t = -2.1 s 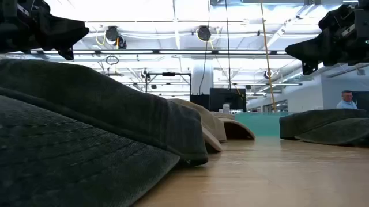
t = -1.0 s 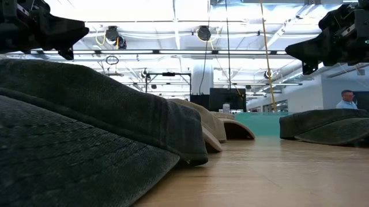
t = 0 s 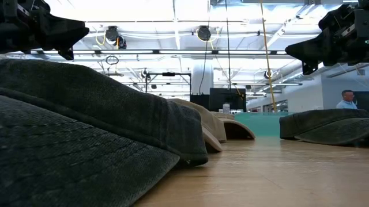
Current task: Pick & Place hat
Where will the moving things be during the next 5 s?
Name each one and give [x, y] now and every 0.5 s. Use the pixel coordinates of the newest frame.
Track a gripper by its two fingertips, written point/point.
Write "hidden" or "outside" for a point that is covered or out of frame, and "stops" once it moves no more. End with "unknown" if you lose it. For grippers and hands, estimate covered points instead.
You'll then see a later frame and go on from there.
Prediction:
robot's left gripper: [89, 29]/[86, 24] [89, 28]/[86, 24] [89, 28]/[86, 24] [91, 25]/[88, 21] [84, 13]/[79, 8] [86, 11]/[82, 5] [105, 12]/[102, 5] [130, 3]/outside outside stops
robot's right gripper: [288, 63]/[288, 63] [288, 63]/[288, 63] [288, 63]/[288, 63] [287, 48]/[287, 48] [286, 43]/[286, 43] [280, 42]/[280, 42] [264, 48]/[263, 49] [232, 39]/[230, 42] [222, 77]/[220, 71] [229, 104]/[227, 98] [229, 128]/[227, 112]

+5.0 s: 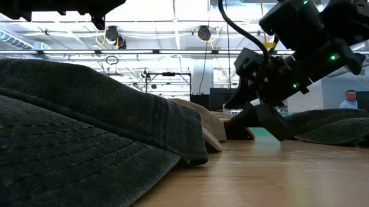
tan baseball cap: [226, 125] [226, 125] [223, 123] [217, 107] [230, 69] [252, 74] [271, 92] [274, 108] [273, 115] stops
robot's left gripper: outside [127, 0]/outside [128, 1]/outside [128, 1]/outside [128, 1]/outside [128, 1]/outside [128, 2]/outside stops
robot's right gripper: [229, 128]/[227, 112] [230, 129]/[231, 116] [231, 121]/[232, 114] [227, 96]/[227, 96] [244, 38]/[244, 38] [276, 50]/[276, 50] [285, 69]/[285, 69] [287, 93]/[287, 92] [284, 103]/[286, 101] [272, 90]/[276, 87] [269, 67]/[271, 67]

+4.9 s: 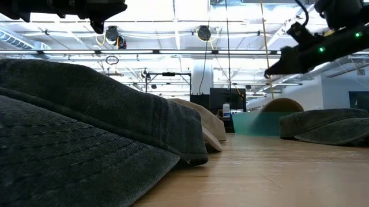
robot's left gripper: [128, 5]/outside [128, 4]/outside [128, 4]/outside [128, 4]/outside [128, 4]/outside [128, 4]/outside [127, 5]/outside [136, 21]/[127, 12] [163, 67]/[153, 61] [153, 81]/[144, 74] [157, 111]/[151, 110]
robot's right gripper: [267, 71]/[270, 71] [276, 86]/[276, 86] [280, 109]/[280, 109] [278, 117]/[278, 117] [272, 101]/[272, 101] [263, 90]/[263, 90] [250, 83]/[250, 83] [244, 62]/[242, 66] [245, 59]/[242, 64] [240, 45]/[237, 49] [236, 34]/[234, 37]

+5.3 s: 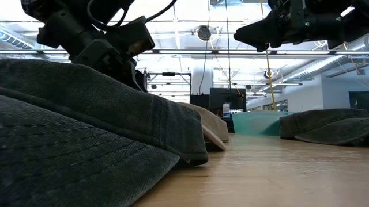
tan baseball cap: [191, 125] [191, 124] [193, 121] [193, 114] [197, 106] [209, 119] [209, 120] [210, 122] [210, 123] [208, 122] [207, 121]
robot's left gripper: [159, 114]/[154, 115] [165, 110]/[164, 111] [179, 100]/[178, 100] [188, 90]/[188, 90] [195, 83]/[195, 83] [206, 99]/[206, 99] [202, 86]/[205, 88] [180, 61]/[184, 58] [182, 25]/[182, 17] [182, 25]/[182, 17] [181, 28]/[182, 20]
robot's right gripper: [236, 34]/[234, 38] [237, 43]/[235, 47] [240, 54]/[238, 59] [246, 66]/[244, 71] [252, 65]/[249, 70] [251, 66]/[249, 71] [258, 80]/[255, 83] [251, 105]/[247, 101] [241, 134]/[235, 121] [232, 127]/[231, 116] [228, 120]/[228, 115]

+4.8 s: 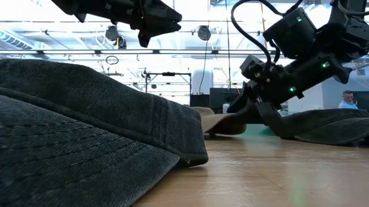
tan baseball cap: [208, 122] [211, 102] [233, 66] [262, 74] [272, 91] [272, 97] [270, 100] [267, 104] [267, 105] stops
robot's left gripper: [181, 26]/[182, 18] [180, 30]/[181, 23] [179, 36]/[180, 29] stops
robot's right gripper: [230, 123]/[229, 115] [230, 98]/[230, 97] [264, 42]/[264, 41] [284, 62]/[284, 61] [291, 77]/[292, 76] [289, 88]/[289, 87] [292, 90]/[295, 84] [276, 74]/[282, 68] [273, 75]/[279, 74] [260, 67]/[264, 68] [267, 96]/[271, 96]

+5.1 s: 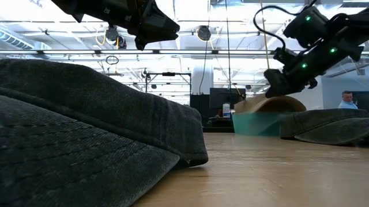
tan baseball cap: [270, 107] [272, 110] [272, 111] [272, 111] [271, 111] [269, 112] [269, 112] [269, 112] [269, 115] stops
robot's left gripper: [179, 35]/[180, 29] [178, 35]/[180, 29] [178, 36]/[179, 29] [177, 38]/[179, 32] [177, 37]/[178, 30] [178, 37]/[179, 31] [177, 38]/[178, 32] [176, 40]/[178, 34] [178, 37]/[179, 31] [178, 37]/[179, 31] [172, 45]/[173, 39]
robot's right gripper: [269, 97]/[272, 97] [272, 104]/[275, 102] [263, 98]/[266, 98] [281, 79]/[285, 79] [300, 98]/[305, 98] [295, 108]/[300, 108] [282, 94]/[286, 95] [270, 90]/[274, 91] [271, 113]/[276, 113] [276, 111]/[280, 111] [262, 91]/[266, 91]

